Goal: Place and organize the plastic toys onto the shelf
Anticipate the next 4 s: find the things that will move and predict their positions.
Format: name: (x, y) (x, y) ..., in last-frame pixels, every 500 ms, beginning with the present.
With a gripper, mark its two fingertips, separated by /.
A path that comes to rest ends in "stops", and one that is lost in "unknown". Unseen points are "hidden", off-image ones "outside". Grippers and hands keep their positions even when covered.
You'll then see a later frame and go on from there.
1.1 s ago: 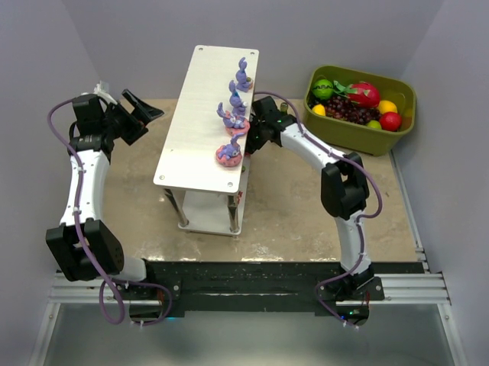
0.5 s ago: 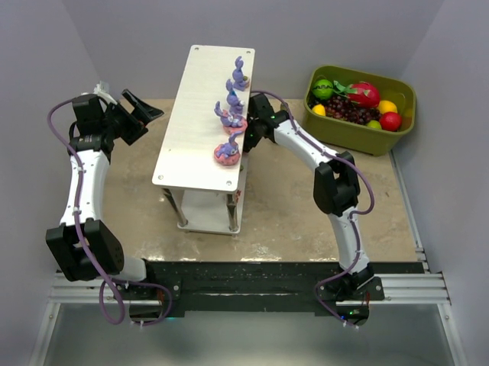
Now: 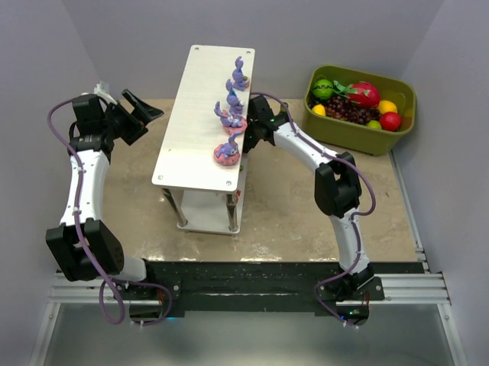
robot's left gripper: (147, 129)/(161, 112) (147, 129)/(161, 112) (147, 129)/(162, 112) (147, 129)/(162, 112) (147, 129)/(162, 113) (146, 129)/(161, 112) (143, 131)/(159, 114) (139, 133)/(155, 116) (135, 137)/(152, 120)
robot's right gripper: (237, 149)/(242, 142) (235, 148)/(240, 142) (233, 149)/(238, 142) (233, 151)/(240, 141) (233, 154)/(242, 143) (238, 157)/(247, 145) (261, 154)/(273, 144) (321, 152)/(340, 156) (332, 150)/(353, 158)

